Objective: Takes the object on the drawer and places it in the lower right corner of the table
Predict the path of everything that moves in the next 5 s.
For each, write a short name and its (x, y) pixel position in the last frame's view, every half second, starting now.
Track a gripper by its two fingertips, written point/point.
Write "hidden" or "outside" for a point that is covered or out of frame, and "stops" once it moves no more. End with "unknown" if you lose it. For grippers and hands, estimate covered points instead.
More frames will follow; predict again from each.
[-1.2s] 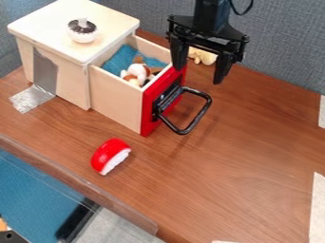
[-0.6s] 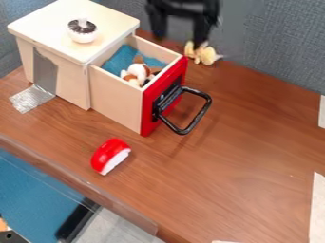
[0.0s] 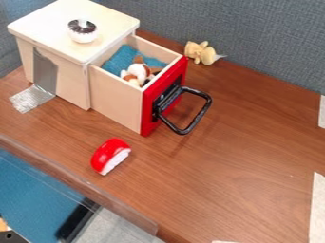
white and brown toy mushroom: (82, 30) (82, 30) (82, 29) (81, 28) (83, 29) (119, 29) (168, 77) (203, 128) (209, 164) (210, 181) (209, 186)
black robot gripper: outside outside outside (62, 27)/(92, 36) (65, 28)/(95, 38) (101, 28)/(132, 40) (150, 75)/(180, 91) (186, 122)/(213, 144) (192, 154)/(218, 180) (194, 170)/(219, 198) (192, 175)/(219, 204)

